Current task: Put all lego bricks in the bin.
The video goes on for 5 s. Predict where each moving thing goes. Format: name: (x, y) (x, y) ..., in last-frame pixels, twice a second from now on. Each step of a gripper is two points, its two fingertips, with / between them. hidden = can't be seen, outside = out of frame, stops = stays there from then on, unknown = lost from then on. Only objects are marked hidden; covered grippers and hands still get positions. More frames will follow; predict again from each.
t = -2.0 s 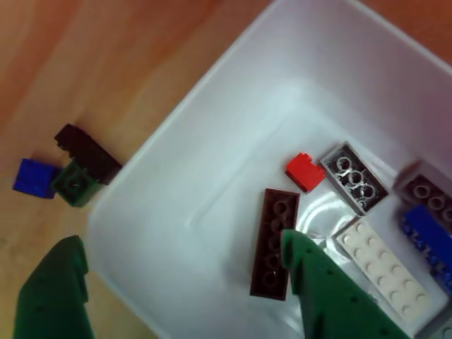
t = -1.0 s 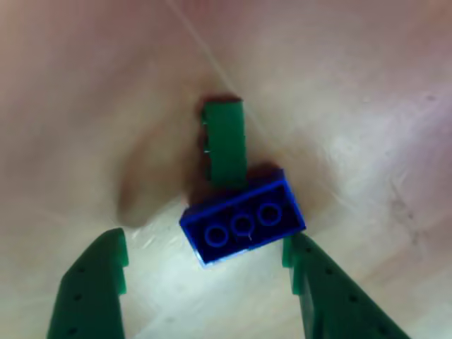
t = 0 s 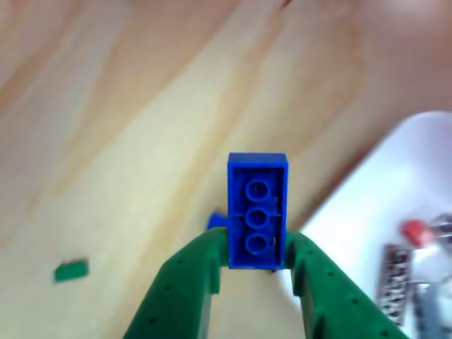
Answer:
blue 2x4 lego brick: (257, 210) (236, 304) hidden hidden hidden hidden hidden hidden hidden hidden hidden
green 1x3 lego brick: (71, 271) hidden hidden hidden hidden hidden hidden (219, 235) (249, 245) (261, 248) (260, 246)
white plastic bin: (410, 261) (226, 233) hidden hidden hidden hidden hidden hidden hidden hidden hidden
green robot gripper: (224, 229)/(289, 232) (91, 234)/(285, 230) (132, 231)/(285, 230) (173, 228)/(285, 230) (213, 225)/(285, 230) (201, 226)/(285, 231) (188, 226)/(285, 231) (194, 227)/(285, 231) (227, 229)/(286, 231) (229, 229)/(286, 231) (211, 227)/(286, 231)

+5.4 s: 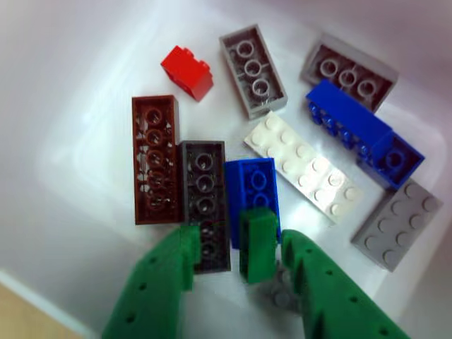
blue 2x4 lego brick: (253, 202) (375, 109) hidden (449, 159) hidden hidden (266, 262) hidden hidden hidden hidden
green 1x3 lego brick: (259, 245) (395, 155) hidden hidden hidden hidden (290, 297) hidden hidden hidden hidden
black 2x4 lego brick: hidden (49, 27) (300, 6) hidden hidden hidden (341, 73) (108, 235) (143, 277) (187, 248) (212, 241)
green 2x2 lego brick: hidden (52, 69) (260, 17) hidden hidden hidden (331, 100) (99, 282) (135, 324) (168, 297) (197, 299)
blue 2x2 lego brick: hidden (13, 73) (195, 16) hidden hidden hidden (301, 95) (65, 273) (48, 268) (100, 212) (124, 186)
black 1x2 lego brick: hidden hidden (287, 55) (225, 17) hidden hidden (341, 126) hidden (214, 305) (251, 273) (296, 279)
white plastic bin: (247, 155) (311, 106) (378, 177) (380, 172) (385, 173) (390, 178) (298, 225) hidden (22, 320) (41, 300) (35, 315)
green robot gripper: (196, 226)/(285, 231) (136, 229)/(285, 232) (165, 227)/(285, 232) (235, 230)/(285, 231) (235, 230)/(285, 231) (187, 228)/(285, 232) (119, 232)/(285, 232) (123, 228)/(286, 228) (126, 229)/(285, 229) (117, 230)/(285, 230) (140, 229)/(286, 230)

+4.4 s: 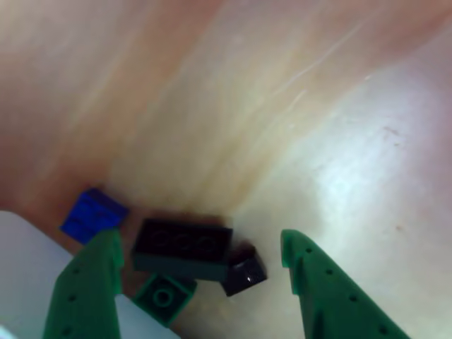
blue 2x4 lego brick: hidden hidden hidden (285, 201) hidden hidden hidden hidden hidden hidden (299, 298)
black 2x4 lego brick: (182, 250) (205, 242) (242, 235) (253, 224) hidden hidden hidden hidden hidden hidden hidden
green 2x2 lego brick: (165, 297) (182, 299) (257, 297) (382, 140) (336, 143) (62, 186) (33, 174) (150, 213) (207, 266) (248, 247) (256, 245)
blue 2x2 lego brick: (94, 218) (124, 186) hidden hidden (206, 176) (37, 108) (196, 105) (312, 142) (374, 167) (414, 134) (434, 65)
black 1x2 lego brick: (243, 272) (283, 278) (345, 285) hidden (335, 188) (219, 186) (323, 213) (422, 227) hidden hidden hidden
white plastic bin: (46, 297) (20, 314) (96, 319) (216, 232) (220, 251) (61, 306) (30, 303) (64, 300) hidden (74, 330) (213, 286)
green robot gripper: (115, 230)/(285, 230) (126, 229)/(285, 230) (196, 228)/(287, 231) (217, 227)/(286, 231) (155, 229)/(285, 230) (115, 230)/(285, 230) (122, 229)/(285, 231) (130, 228)/(285, 229) (150, 225)/(285, 228) (212, 226)/(287, 229) (224, 228)/(287, 231)

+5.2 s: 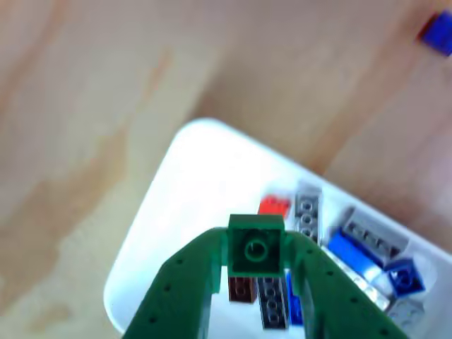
blue 2x4 lego brick: (299, 298) hidden hidden hidden hidden hidden (333, 213) hidden hidden hidden (322, 198)
green 1x3 lego brick: hidden hidden hidden hidden hidden hidden (351, 256) hidden hidden hidden (339, 236)
black 2x4 lego brick: hidden hidden hidden hidden hidden hidden (374, 268) hidden hidden hidden (357, 246)
green 2x2 lego brick: (256, 245) hidden hidden hidden hidden hidden (376, 226) hidden hidden hidden (356, 208)
blue 2x2 lego brick: (441, 33) (413, 38) (126, 220) (213, 234) (229, 239) (260, 241) (273, 237) hidden hidden hidden (270, 206)
black 1x2 lego brick: hidden hidden (298, 325) (416, 325) (431, 302) (434, 238) hidden (224, 273) (251, 227) (262, 227) (262, 227)
white plastic bin: (282, 265) (290, 286) hidden hidden hidden (245, 304) (321, 180) hidden hidden hidden (325, 180)
green robot gripper: (224, 228)/(287, 232) (85, 235)/(286, 230) (140, 227)/(285, 229) (153, 227)/(285, 230) (193, 226)/(286, 229) (202, 228)/(287, 230) (123, 230)/(285, 231) (172, 225)/(285, 229) (206, 225)/(286, 229) (239, 228)/(286, 229) (239, 230)/(286, 232)

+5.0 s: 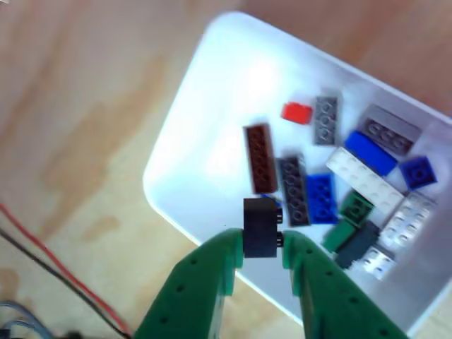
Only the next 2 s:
blue 2x4 lego brick: (322, 198) (217, 125) (112, 52) (86, 41) (41, 39)
green 1x3 lego brick: (339, 236) (216, 176) (93, 115) (64, 112) (25, 118)
black 2x4 lego brick: (357, 246) (230, 194) (103, 142) (75, 142) (41, 151)
green 2x2 lego brick: (356, 208) (250, 152) (144, 96) (120, 91) (81, 92)
blue 2x2 lego brick: (270, 206) (152, 114) (34, 21) (18, 4) hidden
black 1x2 lego brick: (262, 227) (155, 157) (48, 87) (37, 78) hidden
white plastic bin: (325, 180) (253, 143) (180, 106) (177, 113) (168, 122)
green robot gripper: (239, 230)/(286, 232) (245, 231)/(285, 232) (250, 232)/(285, 232) (245, 230)/(285, 231) (237, 229)/(285, 231)

